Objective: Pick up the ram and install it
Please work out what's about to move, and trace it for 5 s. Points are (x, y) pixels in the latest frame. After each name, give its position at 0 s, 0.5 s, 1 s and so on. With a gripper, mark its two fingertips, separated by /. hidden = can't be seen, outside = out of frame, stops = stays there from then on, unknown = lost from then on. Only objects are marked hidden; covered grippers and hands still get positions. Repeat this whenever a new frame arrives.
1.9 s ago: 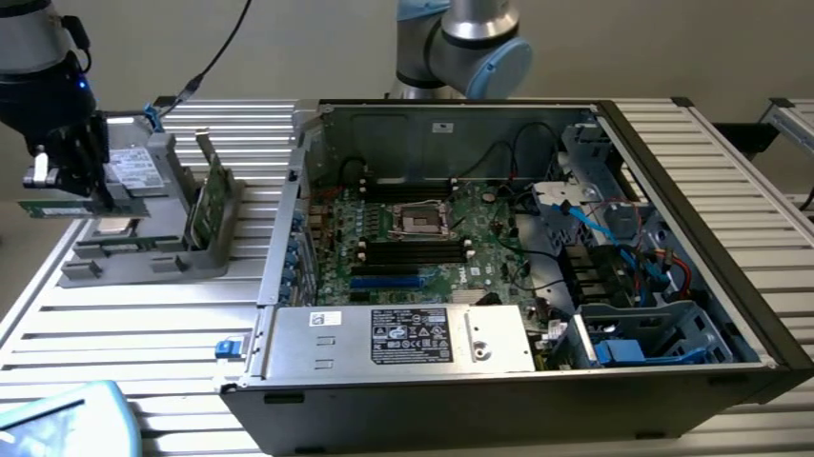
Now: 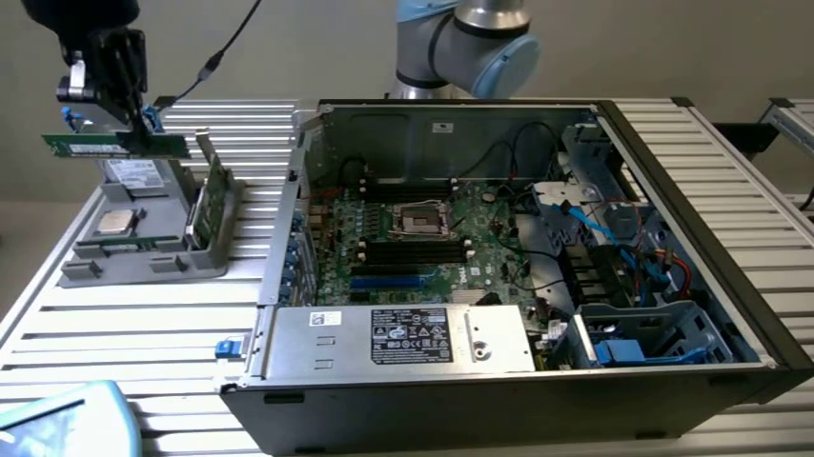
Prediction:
green RAM stick: (117, 146) (127, 131) (137, 116) (147, 101) (158, 88) (183, 84) (210, 83) (234, 81) (259, 79) (285, 77) (310, 76)
gripper: (137, 142)/(136, 144) (148, 127)/(147, 129) (159, 113)/(158, 115) (170, 96)/(169, 98) (185, 81)/(184, 83) (209, 78)/(209, 80) (234, 78)/(234, 80) (258, 77)/(258, 79) (283, 76)/(283, 77) (307, 74)/(307, 76) (332, 73)/(332, 75)

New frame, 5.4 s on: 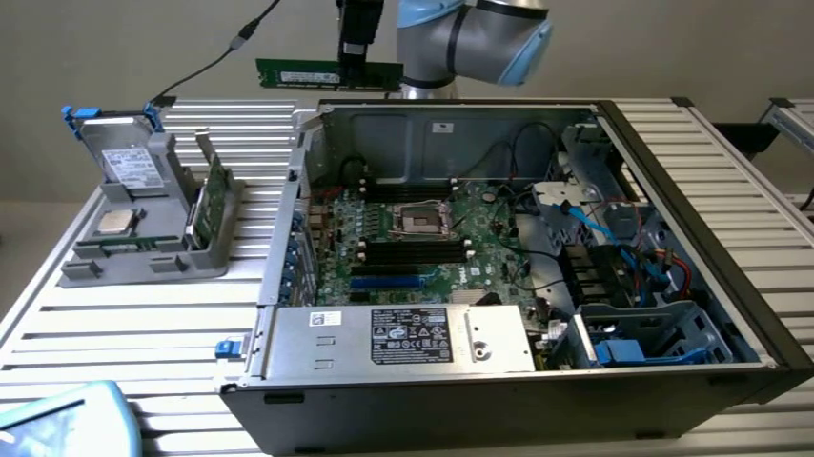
green RAM stick: (329, 75) (354, 74) (377, 74) (395, 75) (405, 78) (412, 81) (417, 85) (422, 88) (428, 93) (435, 98) (436, 106)
gripper: (351, 71)/(352, 73) (376, 70)/(376, 72) (398, 70)/(398, 72) (417, 71)/(417, 72) (428, 72)/(428, 74) (432, 76)/(432, 78) (435, 81)/(436, 82) (440, 84)/(440, 86) (448, 88)/(448, 90) (453, 94)/(454, 96) (453, 102)/(453, 104)

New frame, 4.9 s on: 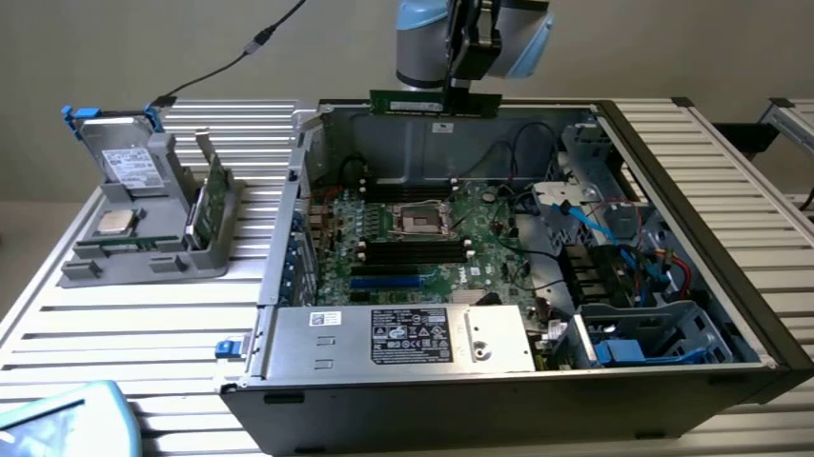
green RAM stick: (436, 104) (436, 110) (436, 113) (436, 113) (436, 114) (434, 117) (430, 125) (427, 135) (426, 144) (426, 151) (424, 156)
gripper: (453, 101)/(453, 103) (452, 109)/(452, 110) (452, 109)/(452, 111) (452, 109)/(452, 111) (452, 109)/(452, 111) (451, 114)/(451, 116) (447, 122)/(448, 124) (443, 131)/(444, 133) (443, 141)/(443, 143) (442, 147)/(442, 149) (440, 154)/(441, 156)

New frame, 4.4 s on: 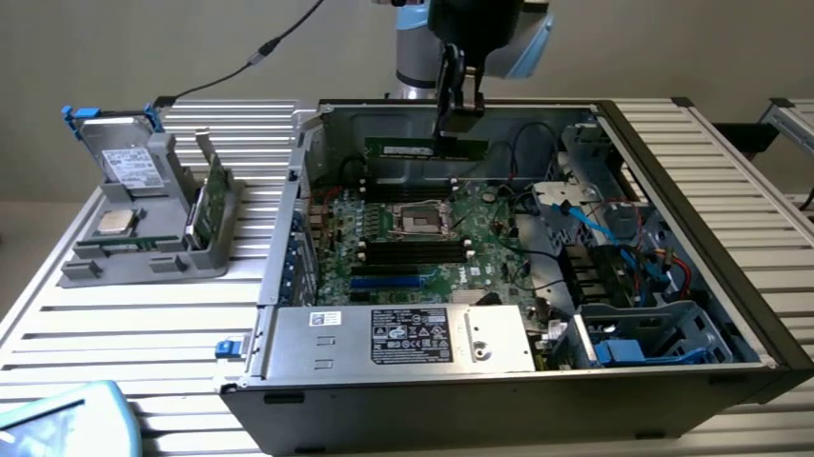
green RAM stick: (426, 150) (424, 155) (421, 164) (420, 169) (420, 175) (420, 180) (421, 186) (422, 193) (421, 197) (421, 202) (420, 207)
gripper: (442, 146)/(443, 148) (441, 153)/(441, 155) (437, 161)/(437, 163) (436, 167)/(436, 168) (435, 171)/(436, 174) (436, 177)/(436, 179) (438, 183)/(439, 185) (438, 188)/(438, 190) (437, 194)/(437, 196) (436, 199)/(436, 201) (435, 204)/(435, 206)

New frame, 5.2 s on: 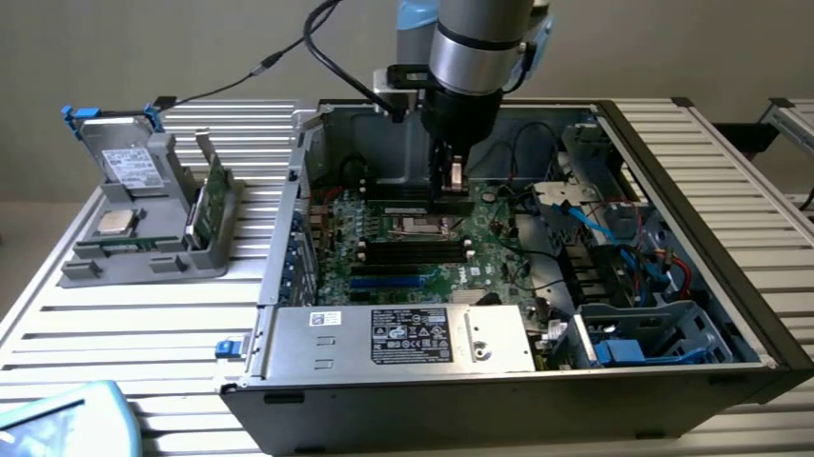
green RAM stick: (420, 209) (419, 214) (418, 219) (417, 224) (417, 229) (416, 234) (415, 237) (415, 241) stops
gripper: (435, 206)/(435, 208) (434, 212)/(434, 213) (434, 216)/(434, 218) (434, 221)/(434, 223) (433, 226)/(434, 228) (428, 231)/(428, 233) (426, 236)/(426, 238) stops

